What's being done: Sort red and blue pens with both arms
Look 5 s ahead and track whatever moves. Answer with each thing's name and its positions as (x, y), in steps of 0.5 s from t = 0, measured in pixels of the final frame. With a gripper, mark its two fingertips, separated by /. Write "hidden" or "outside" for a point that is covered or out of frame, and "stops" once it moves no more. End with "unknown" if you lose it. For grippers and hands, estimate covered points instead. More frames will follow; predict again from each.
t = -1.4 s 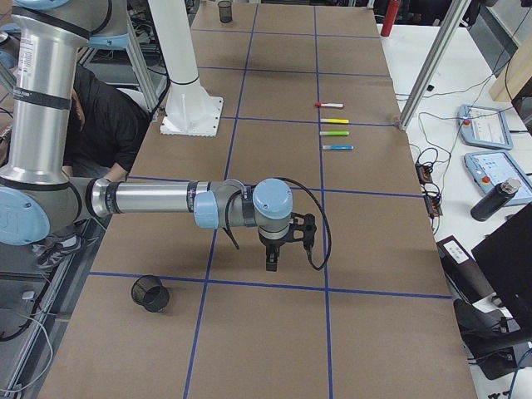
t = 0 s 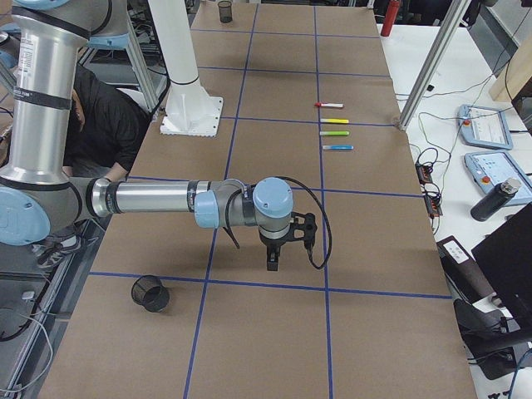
robot's left gripper: outside outside outside outside outside outside/(320, 7) (337, 18)/(334, 26) (340, 50)/(339, 59) (335, 77)/(335, 87) (327, 93)/(326, 103) (325, 100)/(323, 108)
robot's right gripper: (276, 236)/(274, 265) (275, 237)/(273, 266) (276, 236)/(274, 265) (288, 229)/(288, 258) (305, 214)/(308, 242) (312, 213)/(315, 241) (309, 218)/(311, 245) (306, 217)/(309, 243) (315, 201)/(317, 227) (328, 175)/(330, 198) (330, 160)/(332, 181)

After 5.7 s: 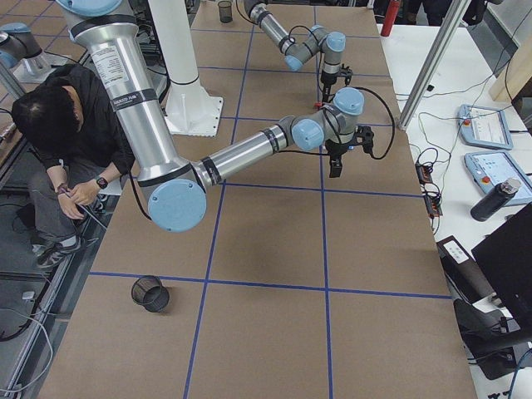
white pen with red cap: (329, 105) (329, 105) (329, 105) (330, 103) (336, 96) (341, 89) (346, 74) (347, 67) stops
robot's left gripper: (324, 102)/(323, 108) (323, 102)/(322, 108) (322, 103)/(322, 108) (321, 105)/(320, 109) (323, 103)/(323, 105) (335, 90)/(335, 92) (337, 76)/(338, 77) (337, 71)/(338, 73) stops
robot's right gripper: (330, 156)/(332, 176) (330, 155)/(332, 176) (330, 156)/(332, 176) (330, 156)/(332, 177) (330, 155)/(332, 176) (333, 150)/(335, 170) (332, 136)/(335, 153) (334, 131)/(336, 146) (332, 135)/(334, 148) (330, 140)/(332, 152) (327, 141)/(329, 152)

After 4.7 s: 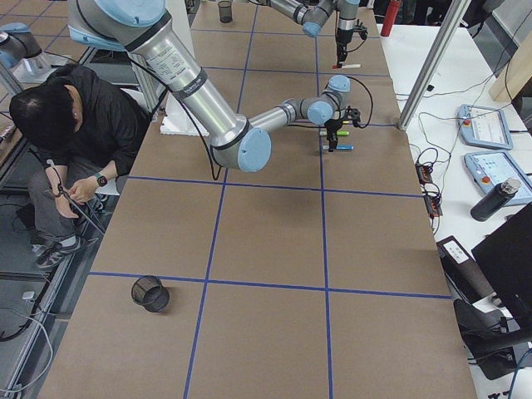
blue pen: (338, 147) (338, 147) (338, 147) (338, 147) (338, 147) (341, 148) (343, 153) (337, 177) (326, 198) (305, 227) (264, 259)
white pen with red cap: (347, 67) (347, 67) (347, 67) (347, 67) (346, 66) (343, 59) (340, 50) (338, 30) hidden hidden hidden
robot's left gripper: (337, 69)/(338, 70) (337, 69)/(338, 70) (337, 69)/(338, 70) (337, 69)/(338, 70) (337, 69)/(338, 70) (336, 68)/(336, 69) (332, 55)/(332, 56) (329, 33)/(328, 34) (323, 11)/(323, 12) outside outside
robot's right gripper: (328, 141)/(330, 152) (327, 142)/(329, 152) (327, 144)/(329, 152) (328, 146)/(329, 153) (328, 147)/(329, 149) (337, 137)/(338, 140) (333, 151)/(334, 154) (327, 177)/(328, 180) (314, 200)/(316, 203) (290, 232)/(292, 235) (253, 261)/(254, 266)

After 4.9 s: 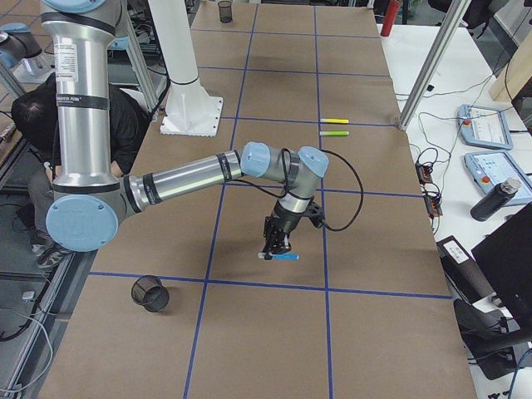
blue pen: (278, 256) (226, 267) (182, 274) (153, 273) (141, 274) (137, 277) (136, 278) hidden hidden (148, 292) (148, 292)
robot's right gripper: (264, 256)/(266, 260) (214, 270)/(214, 275) (164, 263)/(162, 269) (142, 263)/(139, 269) (132, 264)/(128, 270) (130, 267)/(126, 272) (130, 269)/(126, 273) (135, 265)/(122, 278) (152, 267)/(132, 292) (181, 291)/(165, 321) (208, 300)/(196, 331)

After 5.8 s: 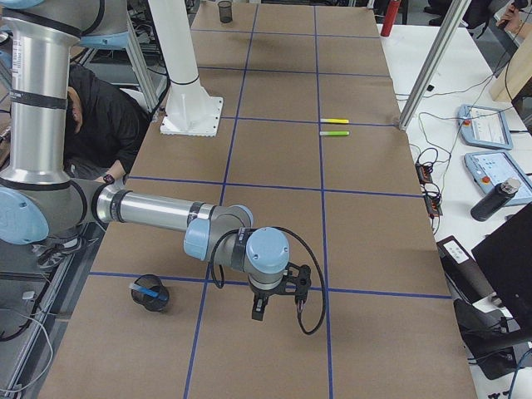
robot's left gripper: outside outside outside outside outside outside/(219, 0) (216, 1)/(222, 2) outside outside outside outside
robot's right gripper: (266, 279)/(259, 311) (280, 269)/(274, 301) (282, 266)/(276, 298) (283, 265)/(277, 296) (283, 264)/(277, 296) (283, 263)/(278, 295) (283, 263)/(278, 295) (285, 258)/(280, 290) (287, 253)/(281, 284) stops

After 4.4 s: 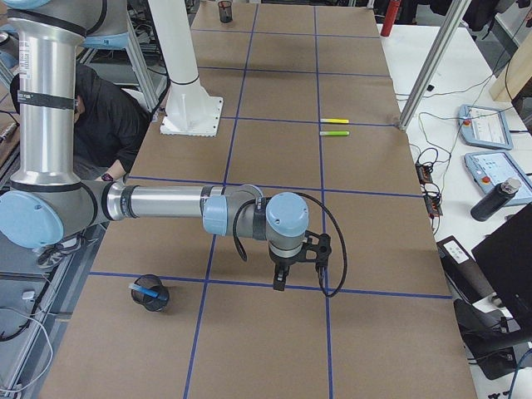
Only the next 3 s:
robot's left gripper: outside outside outside outside stops
robot's right gripper: (287, 252)/(281, 283) (285, 253)/(280, 284) (286, 252)/(281, 282) (295, 243)/(290, 272) (303, 231)/(298, 258) (306, 231)/(301, 257) (304, 235)/(299, 262)

